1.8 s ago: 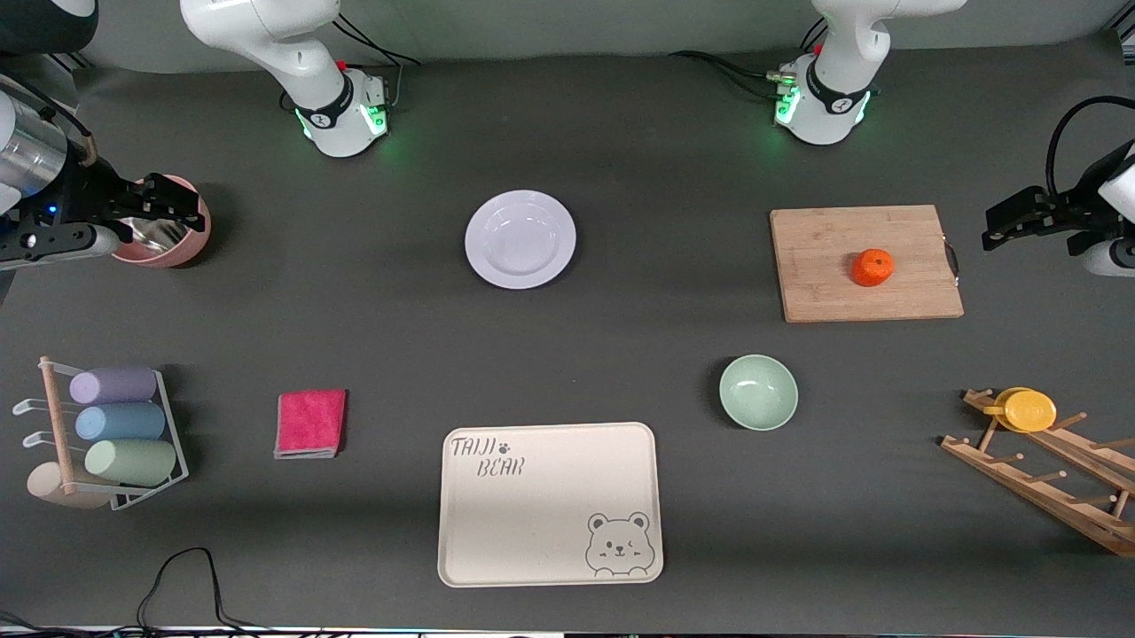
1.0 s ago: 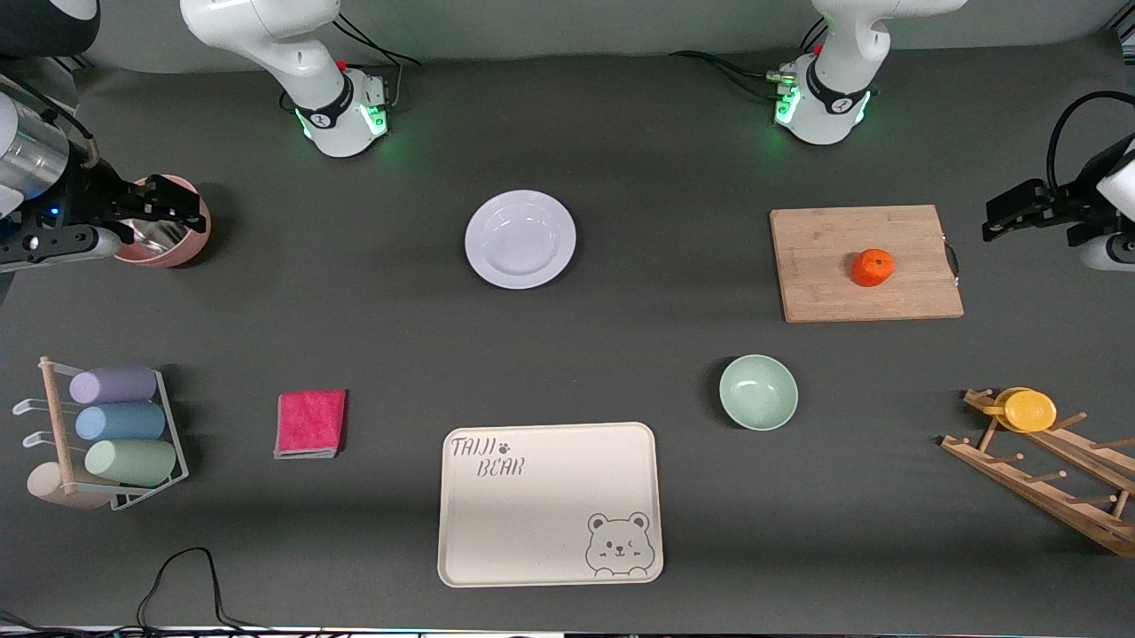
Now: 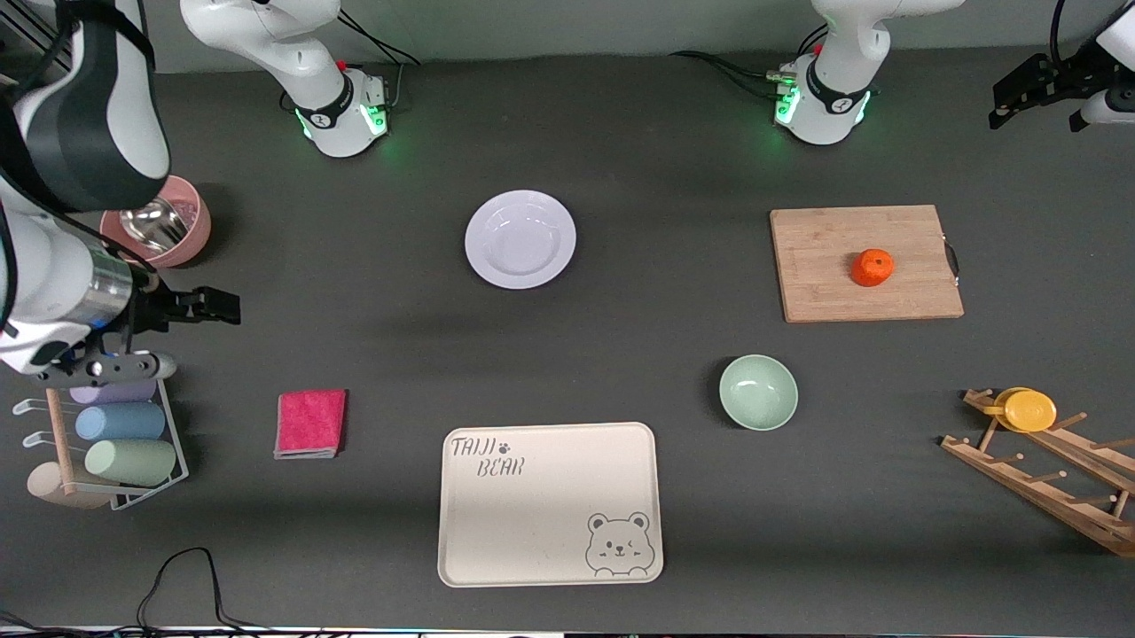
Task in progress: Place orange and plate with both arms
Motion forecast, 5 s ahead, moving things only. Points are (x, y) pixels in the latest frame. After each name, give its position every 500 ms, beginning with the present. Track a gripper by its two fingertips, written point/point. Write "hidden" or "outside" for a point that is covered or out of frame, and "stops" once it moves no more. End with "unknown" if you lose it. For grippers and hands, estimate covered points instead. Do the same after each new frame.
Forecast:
orange: (871, 268) (871, 268) (871, 268) (871, 268) (871, 269) (875, 272) (881, 275) (960, 248) (963, 226) (781, 206) (615, 188)
robot's left gripper: (995, 122)/(1070, 124) (968, 164)/(1037, 167) (905, 229)/(961, 232) (868, 253)/(919, 257) (859, 265)/(906, 269) (853, 268)/(898, 272) (859, 272)/(892, 275) (935, 259)/(976, 261) (946, 227)/(993, 228) (749, 209)/(794, 205) (576, 189)/(617, 180)
robot's right gripper: (170, 325)/(235, 318) (210, 360)/(271, 358) (266, 394)/(319, 396) (309, 406)/(354, 411) (343, 377)/(370, 387) (355, 326)/(365, 327) (372, 299)/(376, 294) (380, 290)/(383, 282) stops

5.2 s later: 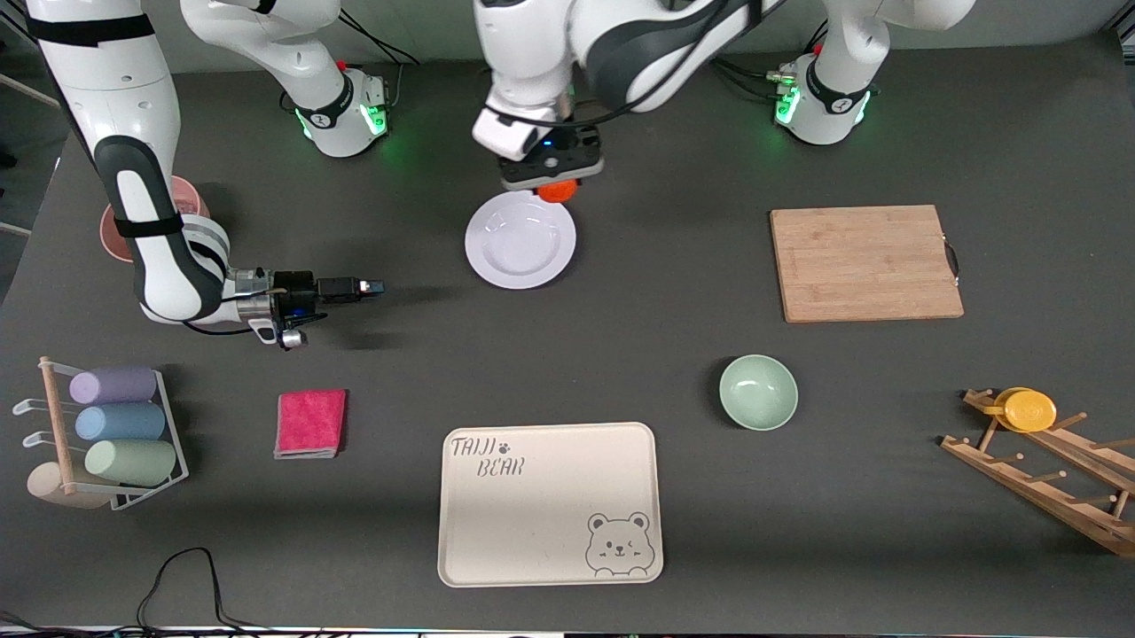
orange: (555, 183) (510, 207) (517, 228) (525, 241) stops
robot's left gripper: (533, 189)/(573, 180) (490, 210)/(523, 202) (500, 231)/(530, 224) (508, 244)/(538, 238) (499, 241)/(539, 233) (501, 219)/(550, 207) (621, 178)/(687, 162) (847, 232)/(918, 215) (1003, 244)/(1077, 236) (984, 256)/(1060, 255) (987, 254)/(1067, 257)
robot's right gripper: (383, 292)/(385, 286) (383, 293)/(385, 287) (391, 290)/(392, 284) (402, 271)/(402, 262) (406, 258)/(405, 248) (412, 259)/(410, 249) (440, 258)/(438, 248) (441, 251)/(439, 239) (451, 250)/(450, 238) (456, 251)/(455, 238) (483, 253)/(484, 240)

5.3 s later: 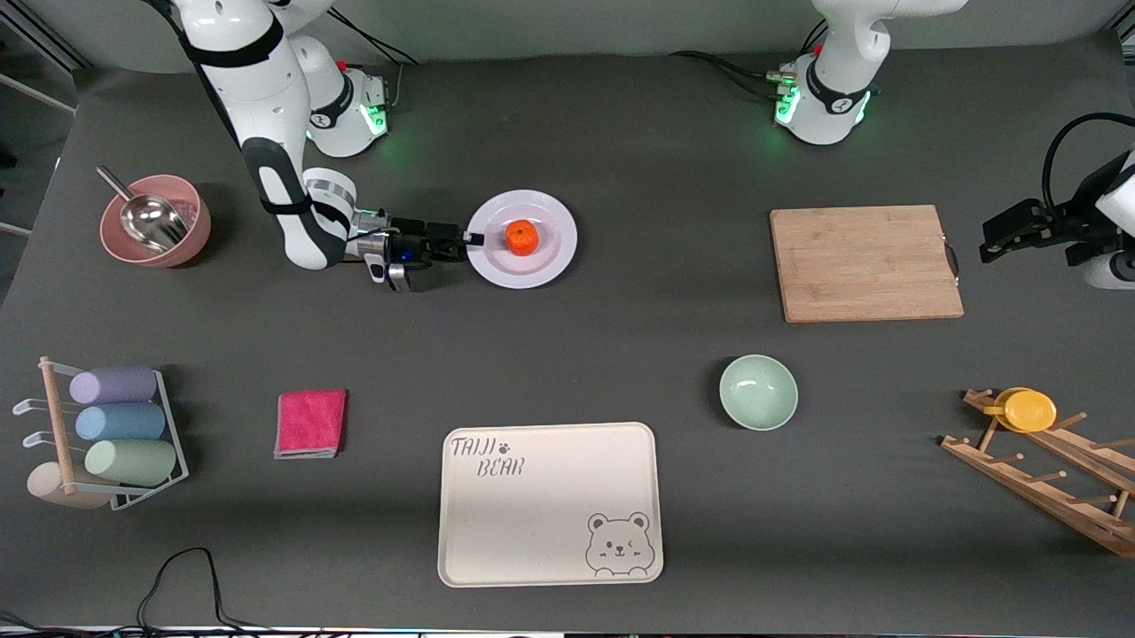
orange: (520, 237) (528, 236) (530, 234) (532, 234) (548, 248) (556, 256) (565, 296) (556, 355) (544, 421) (547, 459) (556, 476)
white round plate: (521, 239) (528, 238) (530, 236) (532, 236) (535, 239) (543, 245) (552, 283) (542, 340) (530, 405) (535, 443) (543, 460)
robot's right gripper: (484, 253)/(485, 240) (490, 251)/(491, 244) (491, 248)/(492, 246) (492, 247)/(492, 245) (492, 247)/(492, 246) (496, 253)/(496, 253) (504, 285)/(504, 284) (480, 346)/(479, 346) (460, 421)/(460, 421) (471, 452)/(471, 452) (487, 466)/(487, 466)

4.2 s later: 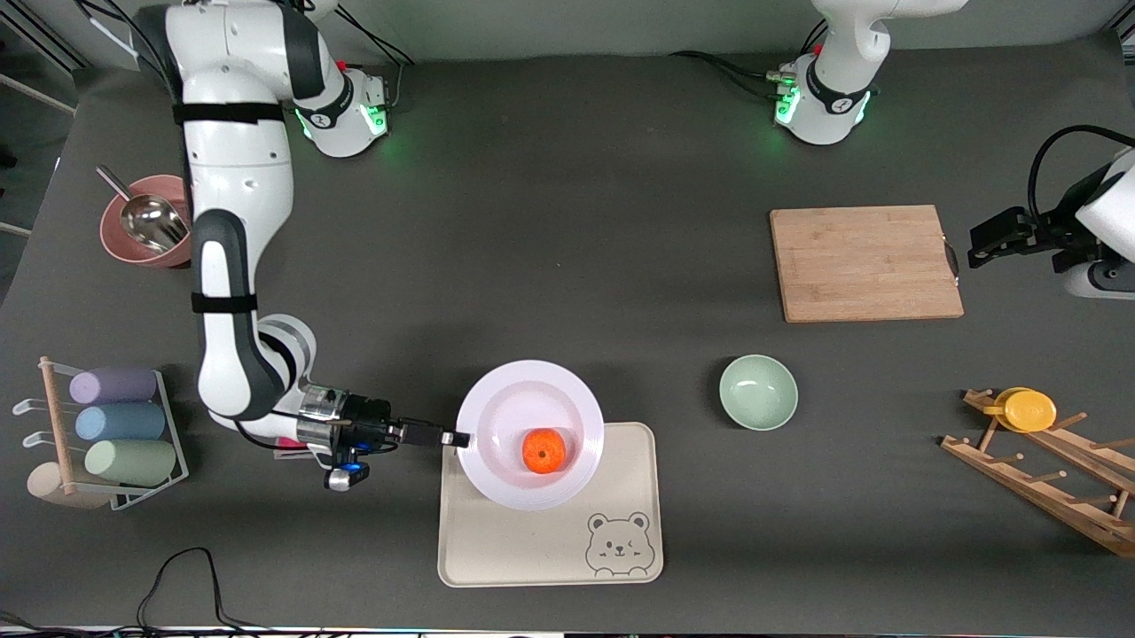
orange: (543, 450) (551, 467) (560, 485) (560, 502) stops
white round plate: (530, 434) (539, 452) (548, 469) (549, 487) stops
robot's right gripper: (470, 440)/(470, 440) (473, 461)/(473, 461) (494, 473)/(494, 474) (495, 491)/(495, 491) (497, 487)/(497, 487) (495, 489)/(496, 489) (487, 491)/(490, 491) (474, 499)/(476, 498) (433, 494)/(441, 491) (383, 472)/(401, 467) (309, 449)/(341, 439)

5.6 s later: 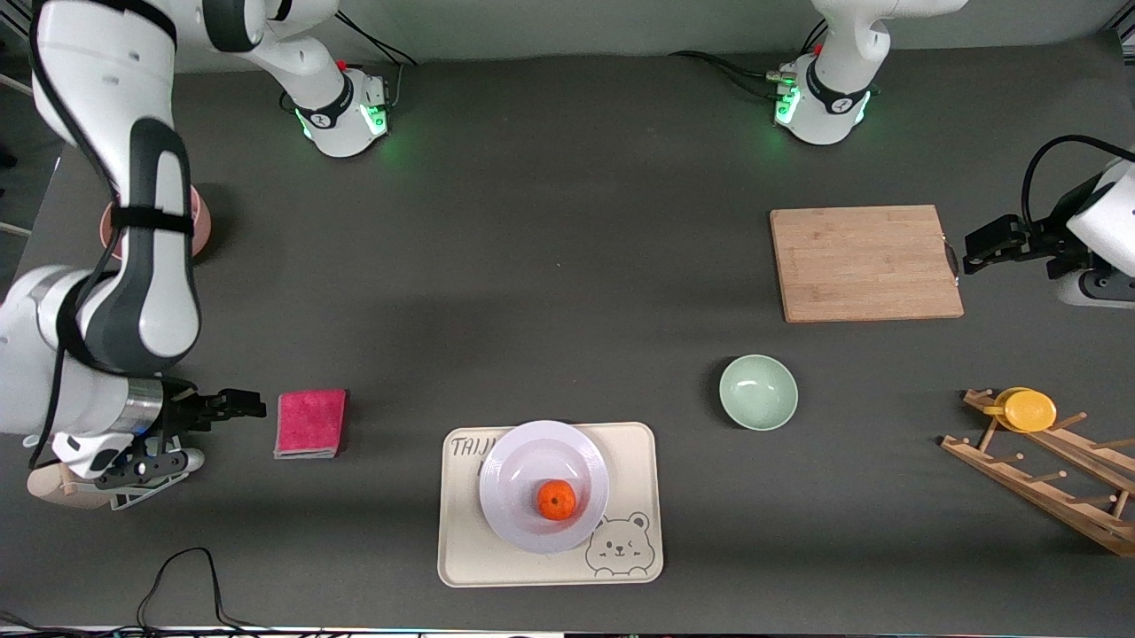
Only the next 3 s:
robot's right gripper: (211, 424)/(262, 411) (171, 380)/(229, 369) (116, 348)/(181, 336) (122, 346)/(188, 334) (130, 324)/(193, 309) (167, 288)/(229, 271) (155, 274)/(219, 261)

